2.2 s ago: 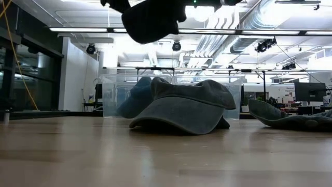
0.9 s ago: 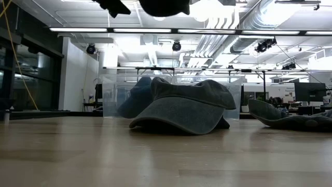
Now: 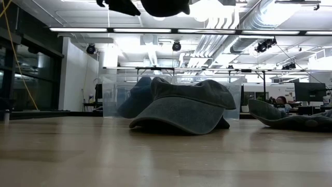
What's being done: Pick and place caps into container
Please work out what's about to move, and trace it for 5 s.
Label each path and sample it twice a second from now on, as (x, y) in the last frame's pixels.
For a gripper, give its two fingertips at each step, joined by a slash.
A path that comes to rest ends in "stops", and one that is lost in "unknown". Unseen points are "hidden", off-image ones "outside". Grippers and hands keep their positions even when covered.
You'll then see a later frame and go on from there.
dark navy cap: (165, 0) (166, 2) (164, 2) (167, 2) (168, 3) (168, 5) (167, 7) (164, 17) (159, 26) (151, 35) (147, 44)
robot's left gripper: (140, 15)/(136, 15) (147, 9)/(143, 8) (150, 6)/(146, 3) (149, 10)/(148, 9) (149, 10)/(149, 10) (147, 14)/(147, 14) (146, 15)/(146, 15) (141, 20)/(141, 20) (135, 23)/(135, 23) (127, 27)/(127, 27) (121, 34)/(121, 34)
robot's right gripper: outside outside outside outside outside outside outside outside (167, 11)/(171, 9) (171, 25)/(174, 22) (175, 24)/(178, 20)

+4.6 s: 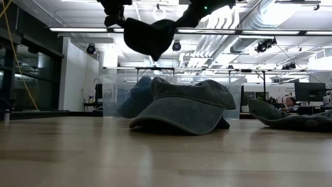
dark navy cap: (150, 37) (146, 45) (146, 63) (146, 73) (146, 75) stops
robot's left gripper: (126, 28)/(126, 28) (122, 34)/(122, 34) (123, 53)/(123, 53) (123, 66)/(122, 67) (121, 67)/(121, 67) (121, 67)/(121, 67) (121, 67)/(121, 67) (122, 67)/(122, 68) (126, 62)/(125, 64) (126, 52)/(124, 59) (129, 38)/(131, 43)
robot's right gripper: (172, 26)/(175, 22) (176, 21)/(179, 18) (179, 21)/(182, 18) (177, 18)/(178, 16) (162, 34)/(163, 34) (147, 49)/(147, 49) (144, 57)/(144, 57) (142, 65)/(142, 65) stops

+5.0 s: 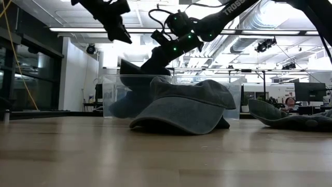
robot's left gripper: (129, 38)/(131, 43) (128, 52)/(133, 54) (126, 57)/(131, 57) (123, 71)/(128, 72) (121, 76)/(126, 78) (122, 70)/(126, 72) (119, 62)/(123, 61) (125, 64)/(128, 60) (133, 67)/(137, 62) (145, 75)/(150, 71) (145, 80)/(151, 76)
robot's right gripper: (142, 67)/(142, 67) (143, 67)/(143, 67) (144, 70)/(144, 70) (140, 68)/(140, 68) (148, 51)/(148, 51) (172, 10)/(172, 10) (197, 34)/(197, 34) (219, 65)/(219, 65) (234, 65)/(231, 72) (223, 67)/(225, 80) (217, 85)/(219, 98)

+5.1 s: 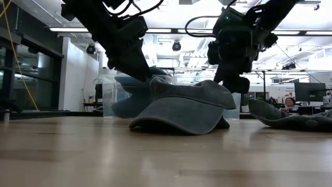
gray cap: (184, 106) (184, 106) (182, 105) (181, 104) (181, 96) (205, 81) (222, 56) (219, 37) (216, 19) (213, 0) hidden
crumpled dark teal cap: (187, 115) (187, 115) (187, 115) (187, 115) (187, 115) (198, 115) (216, 114) stops
robot's left gripper: (145, 80)/(151, 76) (145, 80)/(151, 76) (147, 78)/(153, 74) (147, 78)/(153, 74) (147, 78)/(153, 74) (152, 72)/(159, 67) (157, 64)/(164, 59) (167, 54)/(174, 45) (190, 25)/(192, 9) (194, 11)/outside (191, 10)/outside
robot's right gripper: (216, 83)/(218, 98) (217, 70)/(216, 89) (218, 74)/(218, 85) (219, 77)/(219, 77) (218, 61)/(218, 61) (225, 37)/(225, 37) (224, 9)/(224, 9) outside outside outside outside

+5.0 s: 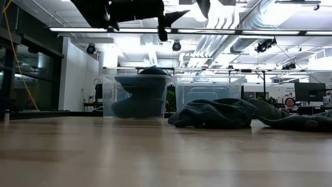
gray cap: hidden hidden hidden hidden hidden hidden (175, 0) (172, 0) (183, 3) (199, 10) (205, 11)
robot's left gripper: (191, 10)/outside outside outside (190, 2)/outside (187, 6)/outside (188, 6)/outside outside outside outside outside (186, 3)/outside

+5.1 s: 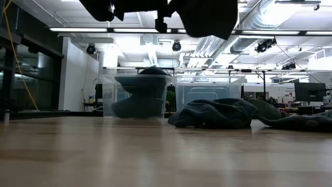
gray cap: (206, 11) (206, 14) (210, 25) (206, 20) (206, 20) (208, 22) (211, 24) stops
robot's left gripper: (187, 2)/outside (188, 0)/outside (188, 5)/(188, 4) outside outside (190, 8)/(190, 8) outside outside outside outside outside
robot's right gripper: outside outside outside outside/(226, 2) (215, 1)/(217, 0) outside (218, 4)/(220, 9) (216, 19)/(220, 21) (209, 19)/(212, 21) (212, 18)/(212, 18) (236, 10)/(237, 13)

